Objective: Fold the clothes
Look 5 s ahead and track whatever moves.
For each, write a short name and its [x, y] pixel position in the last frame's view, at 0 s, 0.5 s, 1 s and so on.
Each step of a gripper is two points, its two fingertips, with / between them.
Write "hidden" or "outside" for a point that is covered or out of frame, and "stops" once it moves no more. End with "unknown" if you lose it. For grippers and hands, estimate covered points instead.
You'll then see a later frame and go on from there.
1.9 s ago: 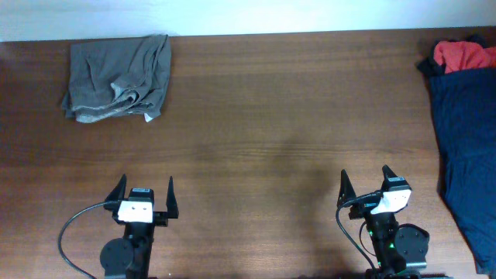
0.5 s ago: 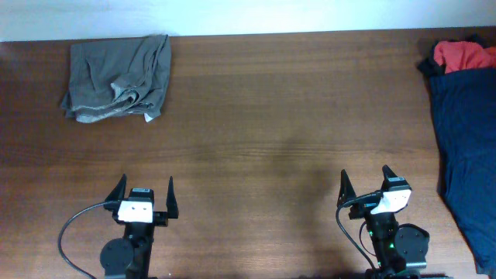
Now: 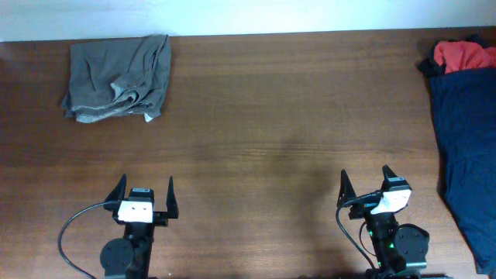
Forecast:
robot's right gripper: [344, 171]/[383, 167] [344, 171]/[383, 167] [340, 171]/[378, 163] [312, 217]/[329, 180] [329, 197]/[352, 166] [393, 100]/[436, 107] [407, 90]/[446, 104] [420, 105]/[456, 116] [427, 83]/[463, 93] [424, 86]/[458, 95] [429, 94]/[457, 102]

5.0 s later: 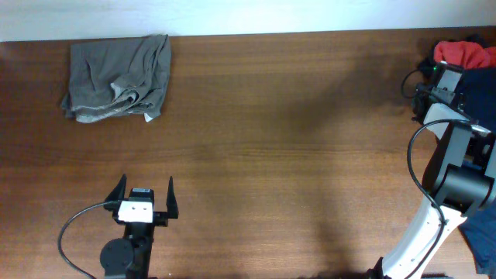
navy blue shorts: [474, 157] [474, 157] [474, 157] [474, 157] [474, 157] [474, 157] [475, 154] [467, 147] [421, 132] [353, 124] [307, 138]
robot's right gripper: [429, 94]/[457, 102] [433, 97]/[453, 103] [420, 84]/[451, 89] [415, 86]/[445, 90] [426, 87]/[448, 89] [440, 92]/[447, 93] [452, 84]/[453, 84] [443, 73]/[443, 73] [359, 58]/[359, 58] [272, 76]/[272, 76] [213, 126]/[213, 126]

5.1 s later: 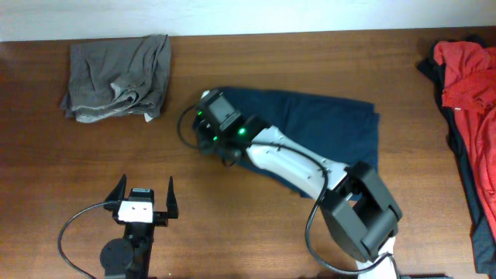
navy blue shorts: [298, 141] [270, 156] [267, 157] [267, 157] [267, 157] [268, 156] [269, 154] [270, 146] stops
robot's right gripper: [204, 135]/[204, 135] [181, 164]/[183, 163] [180, 163]/[195, 157] [256, 114]/[287, 117] [349, 124]/[354, 126] [343, 134]/[343, 134] [339, 119]/[339, 120] [335, 106]/[335, 106] [325, 115]/[338, 121] [340, 97]/[373, 109] [333, 143]/[374, 153]

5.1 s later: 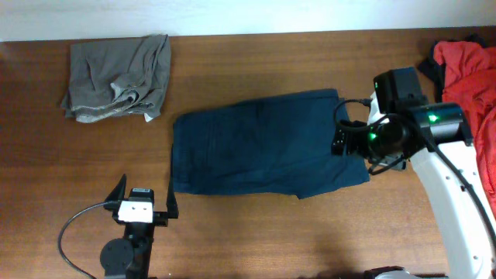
navy blue shorts: [270, 146] [270, 146] [270, 146] [270, 146] [270, 146] [270, 146] [270, 146] [271, 146] [265, 148] [237, 151] [205, 145]
robot's left gripper: [127, 176]/[170, 178] [133, 168]/[177, 175] [156, 160]/[197, 185] [134, 133]/[177, 139] [154, 151]/[188, 146] [163, 153]/[194, 148] [167, 154]/[197, 148] [175, 154]/[201, 147] [195, 159]/[195, 159] [156, 159]/[156, 159] [136, 144]/[136, 144]
robot's right gripper: [333, 148]/[374, 158] [336, 182]/[380, 188] [342, 187]/[388, 191] [328, 194]/[370, 198] [310, 188]/[347, 193] [309, 188]/[346, 193] [309, 188]/[346, 193] [309, 189]/[346, 194] [309, 189]/[346, 194] [306, 183]/[342, 187] [291, 178]/[324, 183]

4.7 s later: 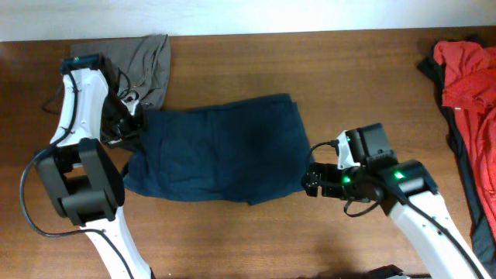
navy blue shorts: [222, 151] [194, 140] [199, 133] [208, 122] [218, 114] [220, 115] [217, 125] [214, 135] [213, 138] [214, 132] [216, 127]
robot's left gripper: [145, 153]/[145, 153] [129, 138]/[129, 138] [136, 130]/[137, 129] [160, 111]/[160, 110] [178, 100]/[179, 100] [167, 135]/[167, 135] [153, 146]/[153, 146] [154, 162]/[156, 161] [168, 135]/[170, 134] [183, 116]/[184, 115] [207, 102]/[218, 97]
robot's right gripper: [303, 182]/[338, 187] [282, 176]/[312, 182] [256, 181]/[285, 182] [258, 177]/[286, 178] [268, 176]/[281, 176] [276, 175]/[277, 176] [279, 177]/[280, 177] stops

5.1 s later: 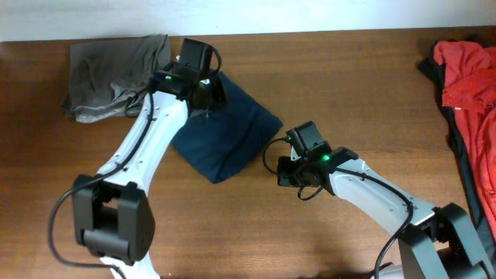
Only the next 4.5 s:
navy blue shorts: [216, 126] [216, 126] [214, 125] [214, 125] [214, 125] [214, 125] [215, 125] [221, 123] [228, 120] [241, 112]
robot's left gripper: [211, 104]/[224, 99] [178, 130]/[199, 122] [117, 161]/[152, 140] [124, 175]/[157, 154] [125, 177]/[158, 157] stops
robot's right gripper: [281, 176]/[282, 176] [278, 173]/[283, 173] [260, 98]/[275, 98] [246, 106]/[260, 107] [246, 111]/[259, 113] [242, 111]/[254, 112] [246, 116]/[250, 117] [255, 106]/[255, 106] [258, 98]/[258, 98] [277, 86]/[278, 86]

